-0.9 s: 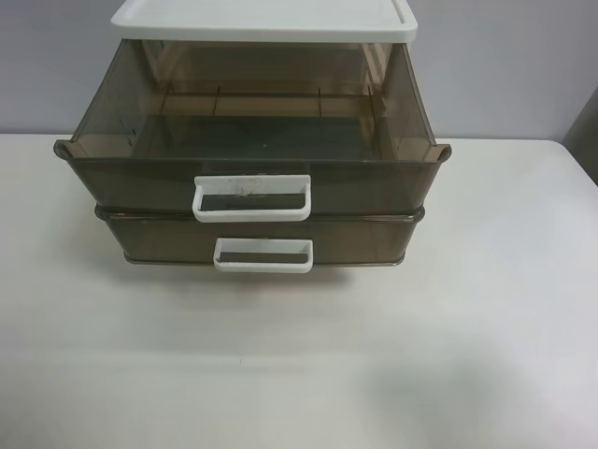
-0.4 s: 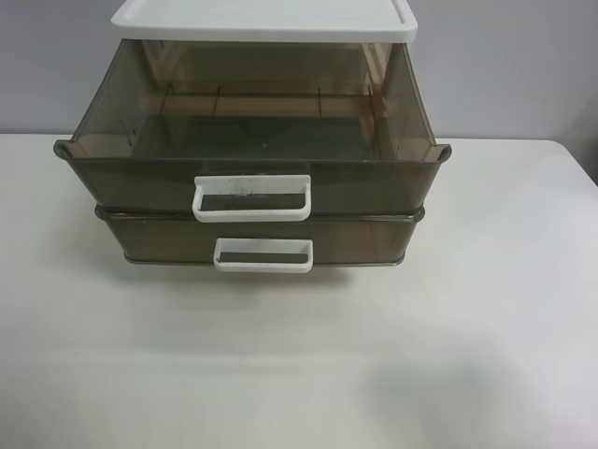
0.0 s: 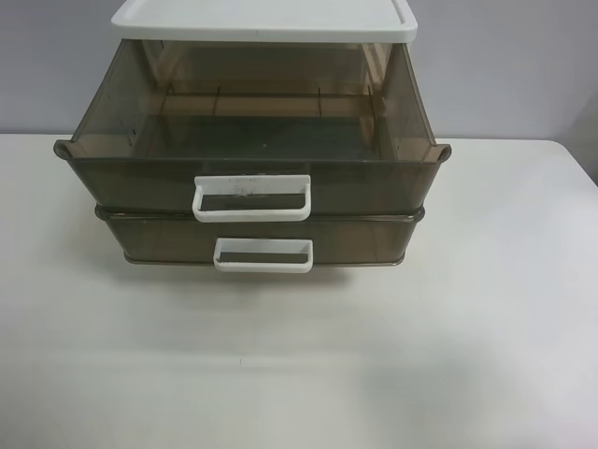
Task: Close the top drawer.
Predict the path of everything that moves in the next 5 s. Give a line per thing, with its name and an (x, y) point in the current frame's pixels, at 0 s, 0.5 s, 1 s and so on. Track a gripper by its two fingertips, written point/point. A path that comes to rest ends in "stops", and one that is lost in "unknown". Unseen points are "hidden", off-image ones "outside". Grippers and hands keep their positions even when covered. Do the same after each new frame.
smoky translucent drawer with white handle: (256, 137) (256, 137) (256, 137) (256, 137) (256, 137) (258, 120) (260, 103) (263, 86) (264, 81) stops
black robot gripper: outside outside (425, 116)/(381, 254) (303, 236)/(313, 319) (182, 355)/(245, 384) (186, 317)/(245, 341) (202, 249)/(252, 276) (218, 177)/(260, 208) (221, 139)/(260, 173) (216, 142)/(253, 173) (209, 116)/(243, 152)

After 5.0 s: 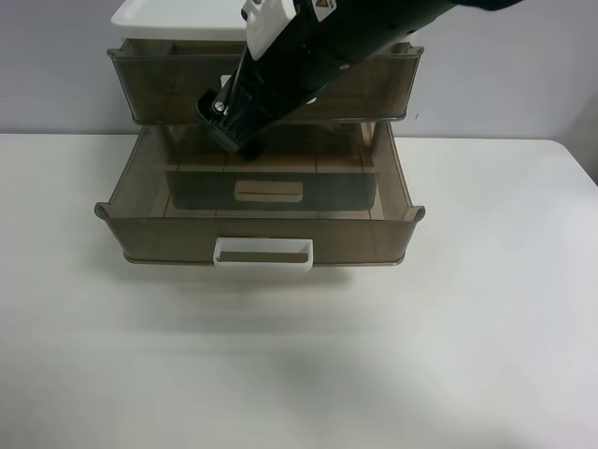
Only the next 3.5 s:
black robot gripper: (208, 114)/(242, 150) (195, 191)/(248, 221) (183, 174)/(228, 202) (181, 153)/(222, 181) (228, 136)/(260, 162) (289, 122)/(314, 147) outside outside

